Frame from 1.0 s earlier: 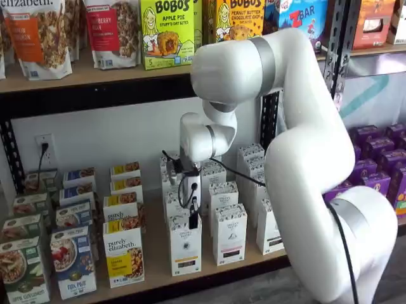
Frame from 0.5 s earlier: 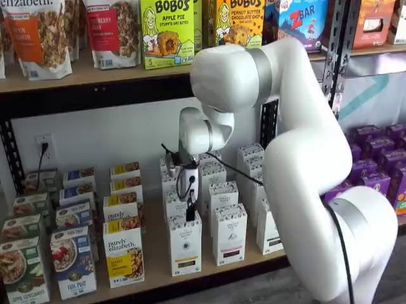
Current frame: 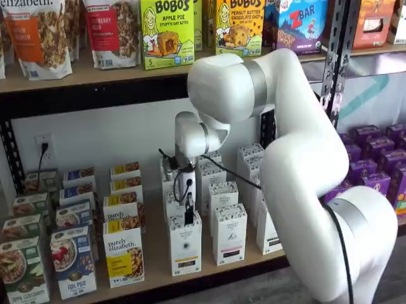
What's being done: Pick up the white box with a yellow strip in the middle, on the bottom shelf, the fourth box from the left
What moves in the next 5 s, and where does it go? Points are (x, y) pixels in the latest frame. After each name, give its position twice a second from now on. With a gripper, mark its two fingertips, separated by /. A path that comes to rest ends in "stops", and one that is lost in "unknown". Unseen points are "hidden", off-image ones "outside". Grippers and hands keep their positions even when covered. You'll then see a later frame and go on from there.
gripper: (189, 221)/(183, 204) (188, 224)/(183, 207) (189, 227)/(184, 210) (190, 230)/(185, 213) (190, 231)/(185, 214) (189, 235)/(184, 218) (190, 235)/(185, 218) (191, 234)/(187, 219) (192, 235)/(188, 221) (191, 234)/(188, 223) (192, 235)/(189, 225)

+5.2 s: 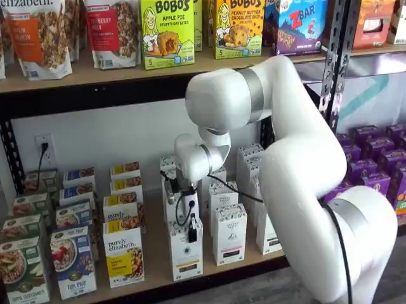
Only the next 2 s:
white box with yellow strip: (186, 249) (187, 251) (191, 248) (196, 246) (199, 246)
gripper: (192, 237)/(189, 227) (194, 238)/(191, 227) (198, 236)/(194, 225) (202, 231)/(198, 220) (208, 228)/(204, 217)

